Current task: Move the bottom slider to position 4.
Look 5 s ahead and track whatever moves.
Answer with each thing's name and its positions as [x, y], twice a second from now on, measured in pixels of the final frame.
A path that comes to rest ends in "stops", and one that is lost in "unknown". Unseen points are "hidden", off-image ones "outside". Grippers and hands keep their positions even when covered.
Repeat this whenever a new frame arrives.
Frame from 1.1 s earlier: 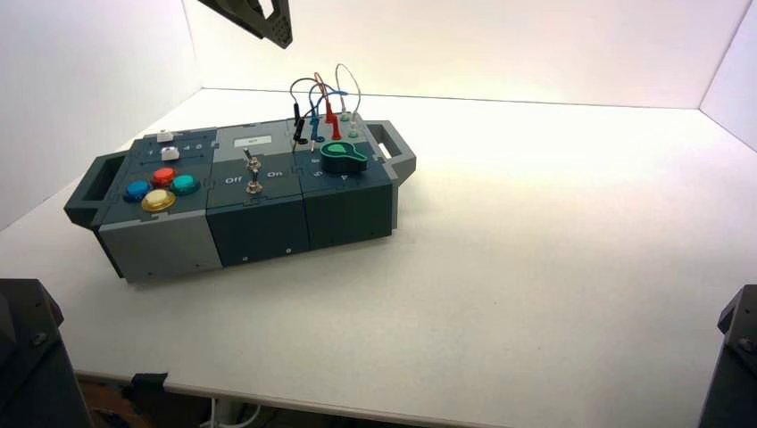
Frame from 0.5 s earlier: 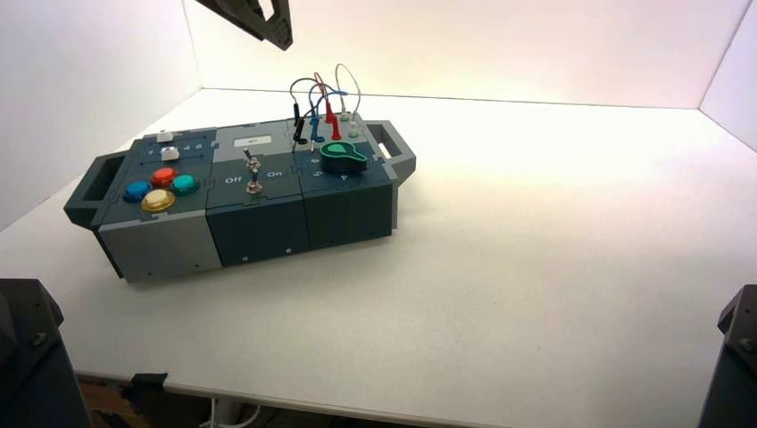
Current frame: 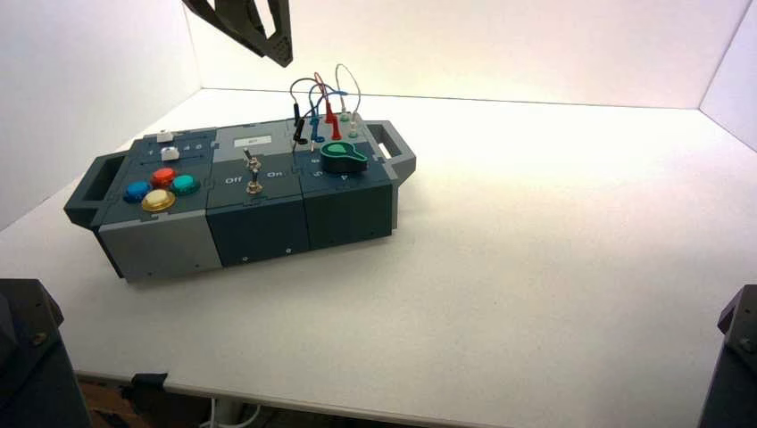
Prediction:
robot's left gripper: [262, 50] [256, 50] [206, 47] [126, 45] [120, 58] [118, 60] [114, 88] [114, 131] [131, 148] [143, 153] [145, 153]
robot's right gripper: outside outside outside outside [492, 24] [448, 49] [353, 61] [369, 37] [397, 10] [403, 10] [403, 7]

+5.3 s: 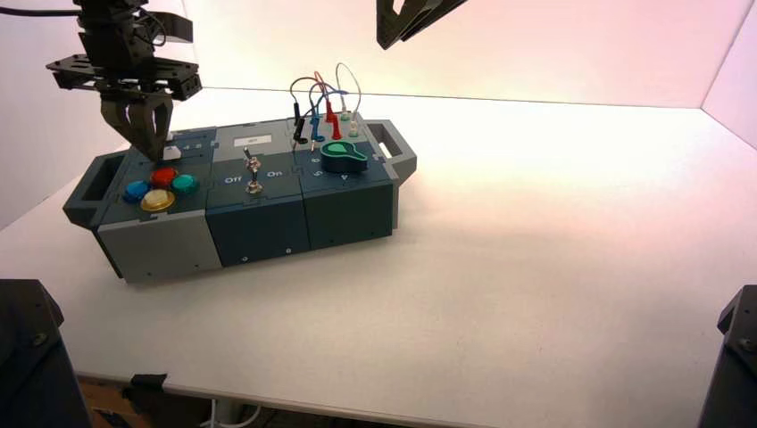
robot's left gripper: [149, 155] [158, 151] [158, 151] [163, 151] [155, 129] [196, 115] [200, 137] [192, 147] [192, 142] [149, 19] outside
robot's right gripper: [403, 7] [403, 8] [403, 8] [404, 8] [403, 8] [403, 9] [404, 8] [404, 9] [404, 12] [435, 7] outside

